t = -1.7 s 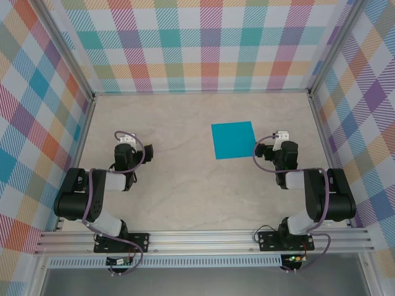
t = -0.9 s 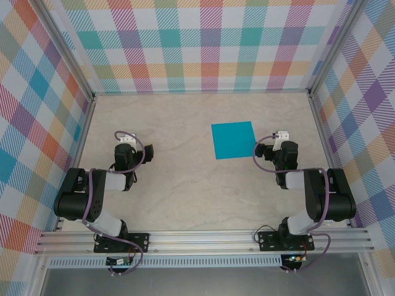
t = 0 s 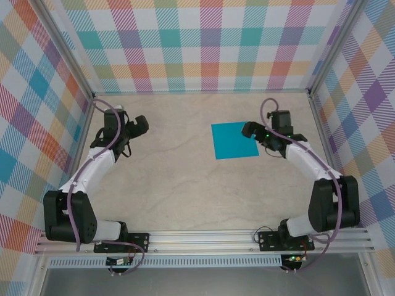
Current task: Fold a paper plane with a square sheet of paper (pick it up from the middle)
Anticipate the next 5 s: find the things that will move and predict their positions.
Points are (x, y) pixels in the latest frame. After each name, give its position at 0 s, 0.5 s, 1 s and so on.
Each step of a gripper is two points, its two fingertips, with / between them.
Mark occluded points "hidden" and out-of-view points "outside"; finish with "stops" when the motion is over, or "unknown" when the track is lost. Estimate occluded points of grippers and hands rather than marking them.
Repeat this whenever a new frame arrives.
teal sheet of paper: (235, 140) (235, 140) (235, 140) (230, 164) (228, 176) (228, 176) (228, 176) (229, 175) (229, 175) (229, 175) (223, 170)
robot's left gripper: (121, 129)/(142, 121) (133, 137)/(151, 127) (143, 140)/(159, 129) (160, 142)/(176, 131) (165, 144)/(180, 134) (167, 146)/(182, 135) (168, 146)/(184, 135) (168, 146)/(184, 135) (168, 146)/(184, 136) (170, 147)/(185, 137) (170, 153)/(185, 142)
robot's right gripper: (245, 130)/(263, 139) (217, 137)/(233, 144) (214, 138)/(228, 145) (207, 168)/(223, 174) (211, 168)/(232, 166) (218, 173)/(237, 171) (219, 175)/(238, 172) (222, 175)/(237, 172) (219, 173)/(237, 171) (221, 182)/(240, 179) (225, 180)/(239, 179)

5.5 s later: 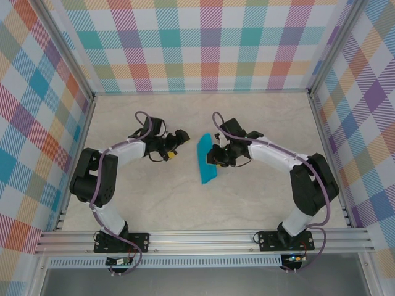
teal sheet of paper: (208, 158) (197, 152) (198, 153) (205, 158) (209, 165) (210, 168) stops
robot's left gripper: (177, 152)/(189, 141) (185, 155)/(190, 142) (189, 142)/(190, 138) (198, 143)/(198, 143) (211, 153)/(211, 153) (206, 158)/(206, 158) (204, 161)/(205, 160) (198, 160)/(204, 157) (198, 158)/(204, 154) stops
robot's right gripper: (208, 162)/(212, 163) (200, 154)/(203, 156) (201, 154)/(203, 158) (205, 159)/(216, 167) (219, 154)/(231, 162) (215, 161)/(226, 168) (213, 167)/(222, 171) (216, 169)/(223, 173) stops

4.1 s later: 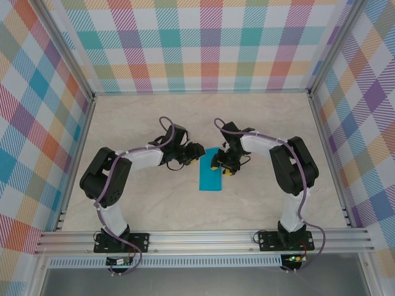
robot's left gripper: (198, 158)/(205, 154) (199, 158)/(204, 154) (198, 158)/(203, 155) (200, 160)/(204, 158) (203, 162)/(205, 161) (204, 164)/(205, 164) (204, 166)/(204, 166) stops
robot's right gripper: (214, 170)/(223, 173) (214, 170)/(224, 174) (214, 171)/(224, 174) (214, 172)/(224, 175) (214, 172)/(224, 175) (214, 172)/(224, 175) (213, 165)/(226, 169) (210, 160)/(210, 160) (208, 164)/(208, 164) (212, 168)/(212, 168) (223, 167)/(223, 167)

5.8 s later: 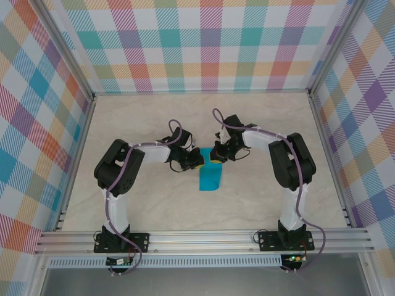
robot's right gripper: (211, 160)/(211, 160) (221, 164)/(221, 164) (209, 156)/(209, 156) (220, 156)/(220, 156) (211, 154)/(211, 154) (220, 148)/(220, 148) (218, 147)/(218, 147) (210, 165)/(210, 165) (216, 174)/(216, 174) (213, 165)/(213, 165) (210, 177)/(210, 177)

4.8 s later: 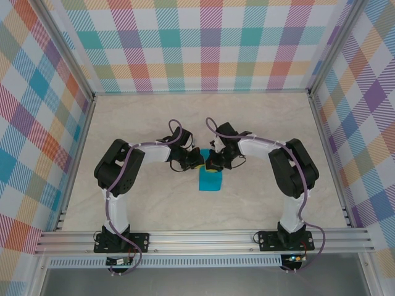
teal sheet of paper: (210, 170) (210, 170) (210, 170) (210, 170) (210, 170) (210, 170) (210, 170) (209, 170) (217, 168) (223, 167) (227, 167)
robot's left gripper: (202, 168)/(202, 168) (202, 168)/(202, 168) (202, 168)/(202, 168) (202, 168)/(202, 168) (202, 168)/(202, 168) (202, 167)/(202, 167) (203, 165)/(203, 165) (199, 165)/(204, 163) (199, 162)/(204, 160) (200, 160)/(205, 158) (212, 164)/(217, 162)
robot's right gripper: (207, 169)/(207, 169) (214, 182)/(214, 182) (223, 192)/(223, 192) (210, 171)/(210, 171) (214, 183)/(214, 183) (222, 189)/(222, 189) (211, 155)/(211, 155) (221, 155)/(221, 155) (238, 155)/(238, 155) (221, 153)/(221, 153) (237, 154)/(237, 154)

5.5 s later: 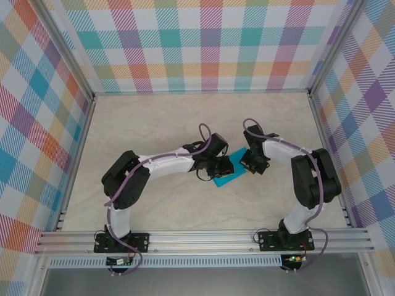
robot's left gripper: (230, 174)/(232, 173) (230, 176)/(230, 176) (228, 177)/(228, 177) (232, 176)/(232, 176) (232, 177)/(232, 177) (232, 177)/(232, 177) (232, 178)/(233, 178) (232, 178)/(232, 178) (230, 178)/(230, 178) (229, 178)/(229, 178) (225, 178)/(225, 178)
robot's right gripper: (249, 170)/(249, 170) (237, 162)/(237, 162) (234, 170)/(234, 170) (235, 173)/(235, 173) (235, 174)/(235, 174) (235, 174)/(235, 174) (236, 174)/(236, 174) (238, 173)/(238, 173) (249, 164)/(249, 164) (245, 162)/(245, 162) (236, 169)/(236, 169)

